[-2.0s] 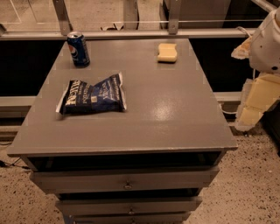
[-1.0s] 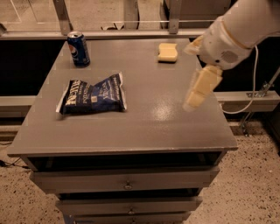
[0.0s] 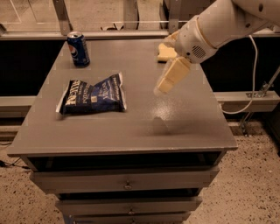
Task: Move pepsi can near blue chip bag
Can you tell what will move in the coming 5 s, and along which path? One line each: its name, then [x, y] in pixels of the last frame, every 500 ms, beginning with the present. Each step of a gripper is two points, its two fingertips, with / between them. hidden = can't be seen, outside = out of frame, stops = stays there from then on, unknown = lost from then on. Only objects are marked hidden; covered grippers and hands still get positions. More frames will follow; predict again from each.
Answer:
blue pepsi can: [79, 50] [79, 50] [79, 50] [79, 50] [79, 50] [79, 50] [79, 50] [78, 50] [77, 51] [93, 50] [119, 51]
robot gripper with yellow fingers: [158, 92]/[163, 43] [140, 80]/[153, 37] [125, 68]/[143, 32] [111, 57]/[135, 29] [95, 53]/[119, 28] [79, 52]/[103, 30] [66, 55]/[90, 32] [64, 55]/[82, 37] [67, 53]/[75, 43] [83, 51]/[91, 43] [108, 51]/[115, 43]

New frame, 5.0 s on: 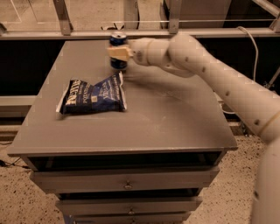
blue pepsi can: [119, 51] [149, 59] [157, 60] [157, 60] [157, 60] [158, 60] [159, 59] stops
robot gripper with yellow fingers: [108, 51]/[115, 43] [139, 60]/[145, 51] [147, 62]/[152, 53] [147, 62]/[152, 53] [147, 62]/[152, 53] [148, 62]/[153, 52] [148, 64]/[154, 51] [153, 60]/[173, 39] [158, 56]/[191, 26] [158, 56]/[189, 28] [149, 66]/[173, 41]

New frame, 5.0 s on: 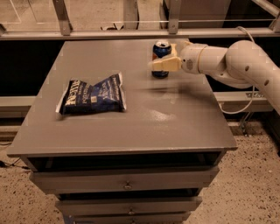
blue pepsi can: [161, 59] [161, 59] [161, 59] [164, 57] [166, 54] [172, 50] [185, 44] [188, 45] [187, 47] stops
robot gripper with yellow fingers: [149, 66]/[173, 41] [144, 71]/[166, 45] [143, 71]/[164, 45] [149, 65]/[164, 45] [154, 59]/[164, 45] [162, 52]/[168, 43] [175, 46]/[181, 37] [176, 47]/[183, 38] [176, 48]/[182, 39] [175, 48]/[182, 39] [172, 52]/[189, 36]

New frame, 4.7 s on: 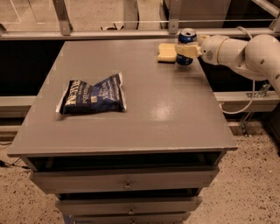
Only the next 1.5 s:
robot gripper with yellow fingers: [175, 48]/[182, 39] [171, 54]/[193, 35] [180, 52]/[210, 30] [196, 48]/[230, 24]

